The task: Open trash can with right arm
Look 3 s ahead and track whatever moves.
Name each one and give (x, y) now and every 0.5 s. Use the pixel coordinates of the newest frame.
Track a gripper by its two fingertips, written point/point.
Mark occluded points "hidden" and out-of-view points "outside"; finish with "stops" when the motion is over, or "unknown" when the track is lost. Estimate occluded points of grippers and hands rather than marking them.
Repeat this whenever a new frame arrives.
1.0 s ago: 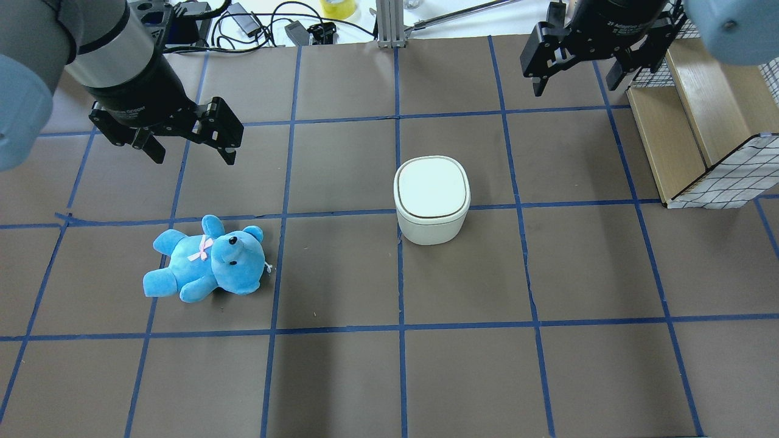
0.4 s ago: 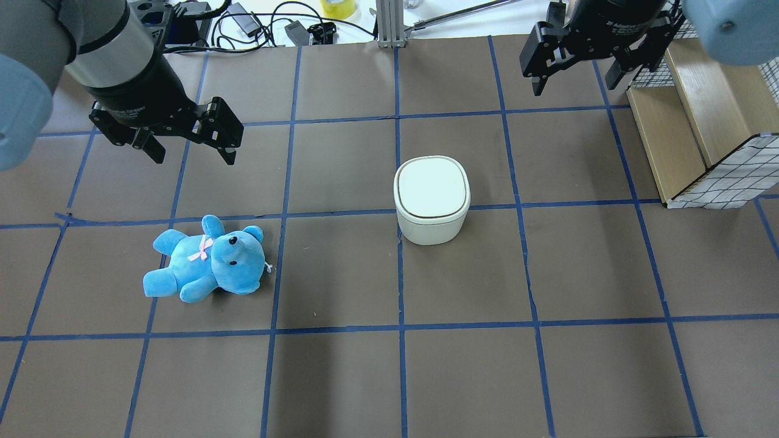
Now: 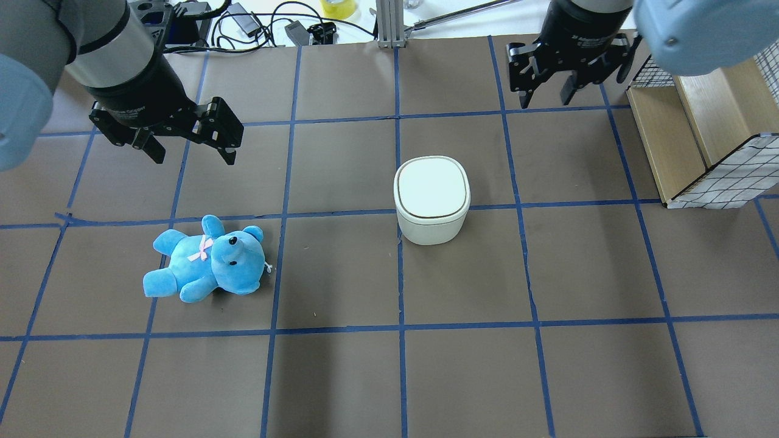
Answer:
robot's right gripper: (522, 102)/(565, 99) (476, 129)/(476, 129) (461, 174)/(461, 174) (458, 186)/(458, 186) (454, 154)/(477, 152) (481, 103)/(542, 99) (528, 82)/(595, 76)

